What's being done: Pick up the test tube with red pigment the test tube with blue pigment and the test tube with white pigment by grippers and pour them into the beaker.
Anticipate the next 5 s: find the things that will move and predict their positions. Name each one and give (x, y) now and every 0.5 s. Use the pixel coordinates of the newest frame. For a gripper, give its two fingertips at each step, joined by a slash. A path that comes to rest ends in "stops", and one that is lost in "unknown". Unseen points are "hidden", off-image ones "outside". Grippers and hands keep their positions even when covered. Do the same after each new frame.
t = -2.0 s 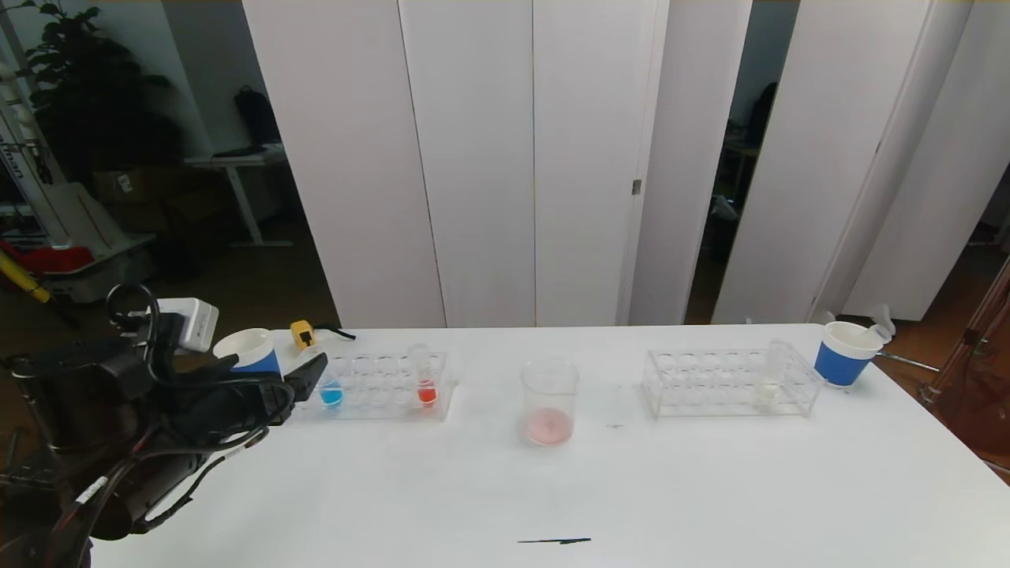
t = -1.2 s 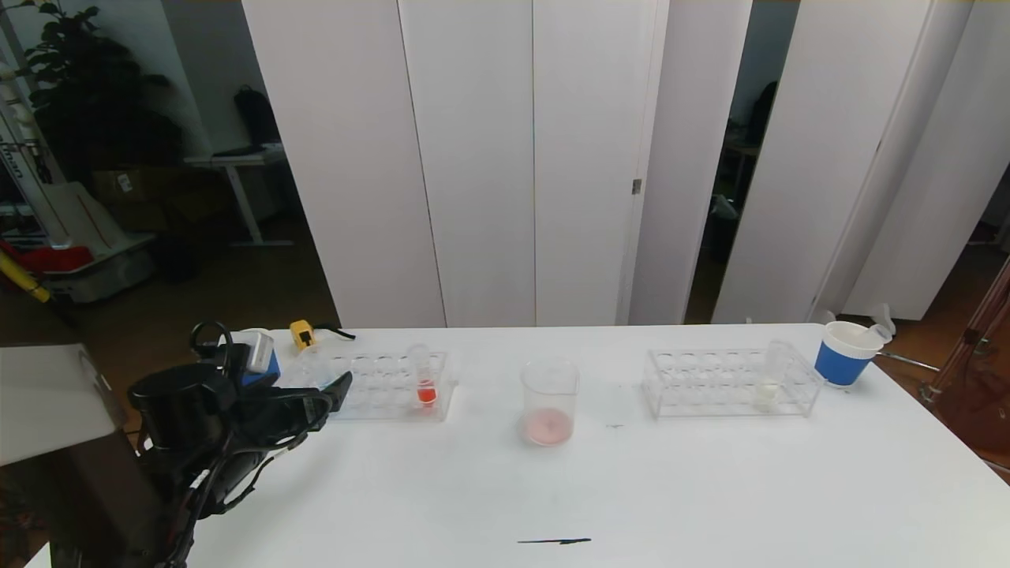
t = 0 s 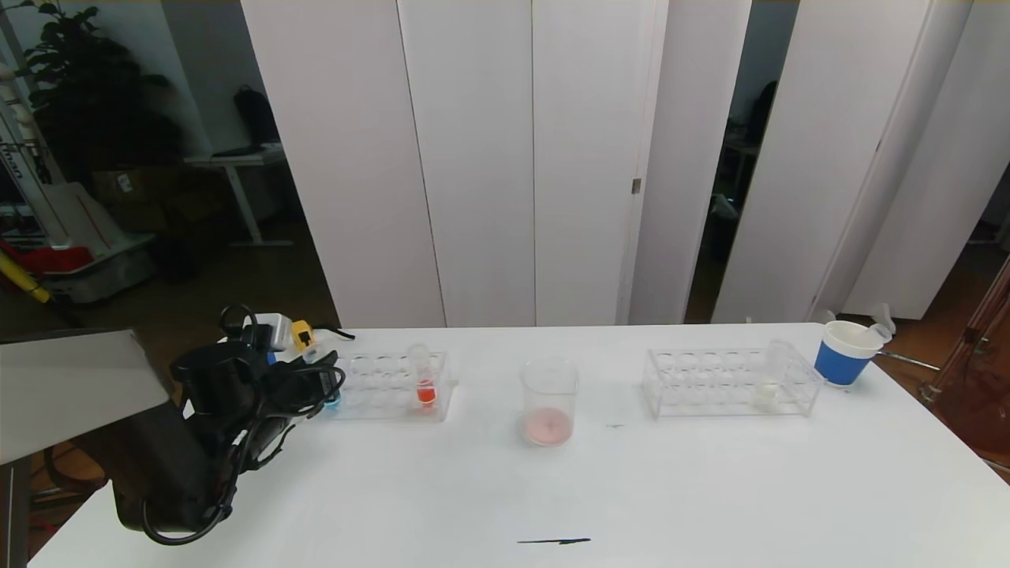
test tube with blue pigment: (325, 380) (325, 380) (323, 374) (317, 346) (309, 305) (379, 260) (441, 278) (489, 293) (507, 295) stops
black robot gripper: (301, 357)/(336, 350) (306, 355)/(338, 349) (305, 348)/(338, 343) (300, 321)/(335, 317) (292, 279)/(330, 276) (358, 228)/(405, 233) (428, 243)/(470, 259) (494, 262)/(522, 286) (529, 271)/(542, 298) (534, 280)/(540, 299) (536, 297)/(535, 288)

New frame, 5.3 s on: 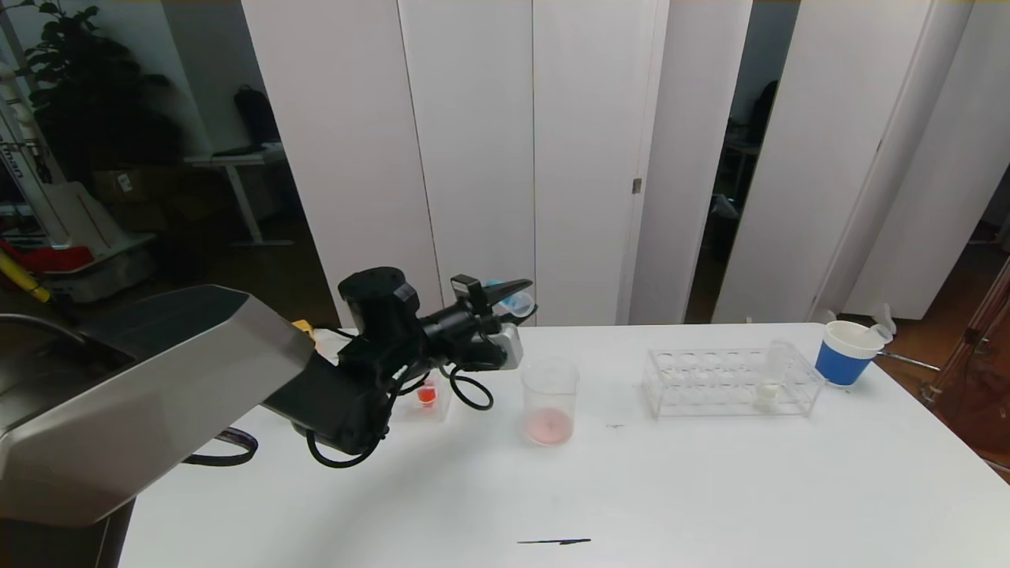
test tube with blue pigment: (508, 298) (509, 303) (514, 306) (519, 304) (520, 301) (521, 296) (522, 293) (522, 290) (522, 289) (514, 286) (490, 280)
black robot gripper: (537, 306)/(532, 282) (531, 317)/(533, 287) (532, 324)/(539, 291) (535, 321)/(544, 289) (536, 319)/(546, 286) (537, 317)/(548, 283) (537, 314)/(548, 280) (537, 312)/(548, 278) (537, 311)/(547, 276) (529, 306)/(534, 272) (506, 292)/(500, 258)

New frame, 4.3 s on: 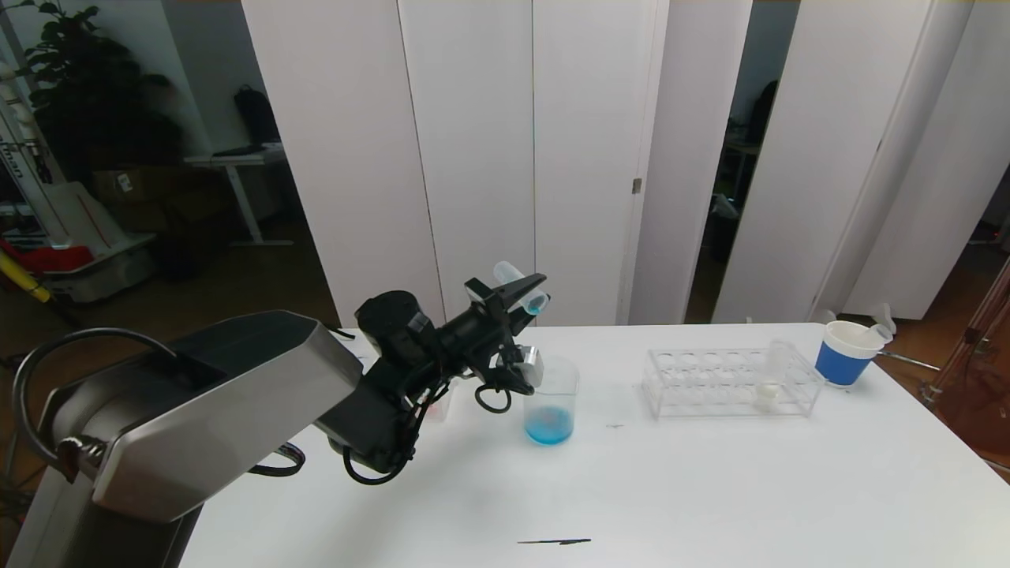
test tube with blue pigment: (522, 289) (498, 282) (474, 275) (429, 267) (381, 258) (330, 247) (235, 220) hidden hidden hidden hidden
black robot gripper: (537, 311)/(546, 276) (514, 297)/(511, 263) (491, 283)/(477, 249) (436, 266)/(437, 243) (377, 248)/(396, 238) (316, 230)/(353, 231) (219, 204)/(256, 203) (197, 228)/(233, 226) (209, 279)/(243, 276) (225, 312)/(257, 309) (237, 325)/(267, 322)

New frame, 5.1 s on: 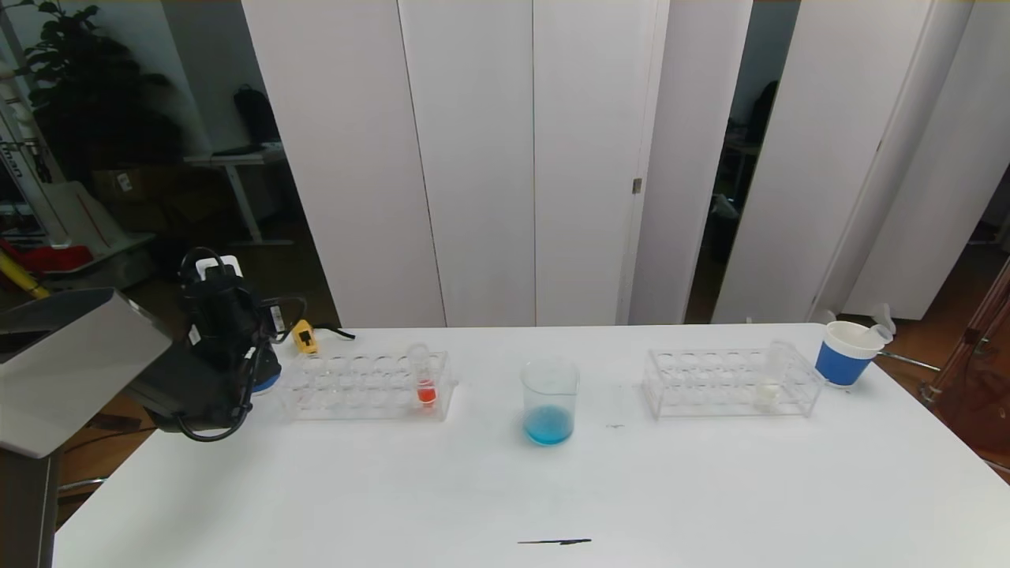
black robot gripper: (240, 328)/(270, 325) (231, 332)/(280, 326) (202, 320)/(265, 314) (168, 304)/(243, 299) (134, 289)/(221, 284) outside outside outside outside outside outside

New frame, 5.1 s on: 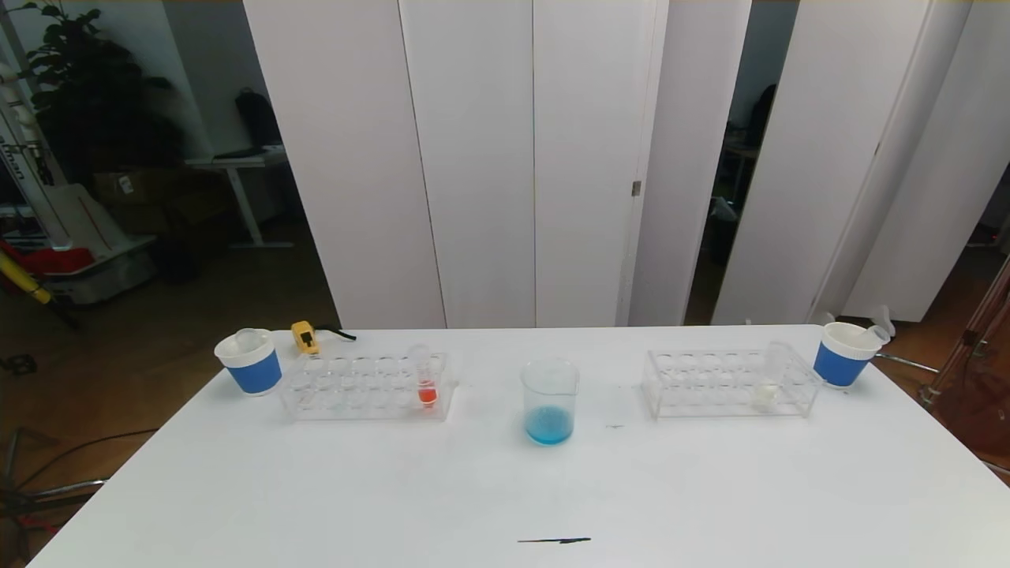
black robot gripper: outside outside outside outside outside outside (163, 295)/(271, 301) (247, 329)/(340, 335) (307, 361)/(390, 361) (351, 370)/(430, 373) (365, 366)/(437, 367)

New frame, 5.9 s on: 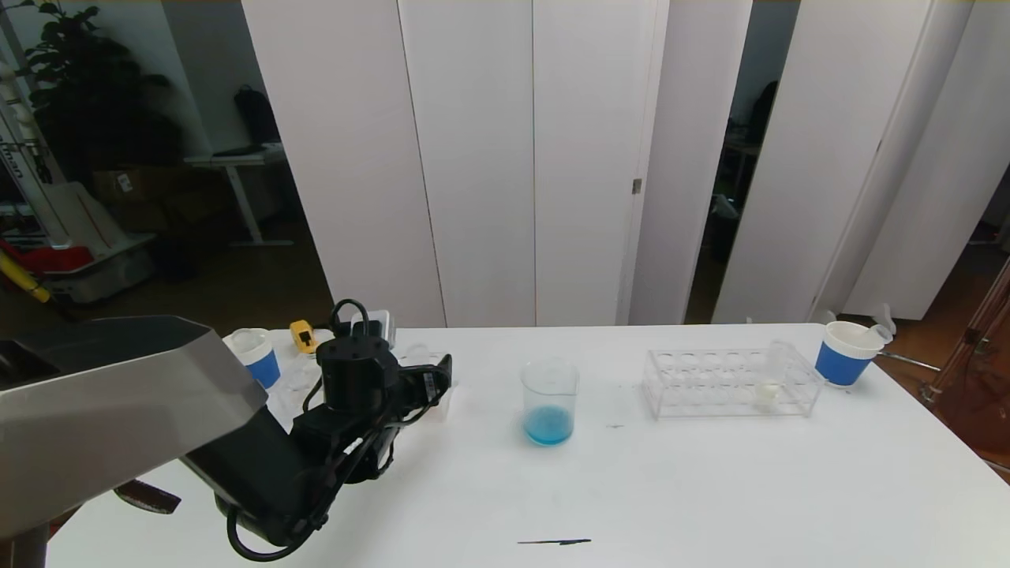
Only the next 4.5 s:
test tube with red pigment: (423, 377) (423, 377) (423, 377) (423, 377) (423, 377) (421, 369) (415, 347) (425, 320) (465, 303) (499, 295)
black robot gripper: (388, 358)/(450, 355) (393, 354)/(448, 351) (403, 353)/(445, 349) (408, 355)/(436, 351) (409, 355)/(434, 352) (406, 348)/(433, 345) (399, 326)/(429, 322) (407, 297)/(444, 297) (444, 276)/(488, 284) (477, 265)/(526, 279)

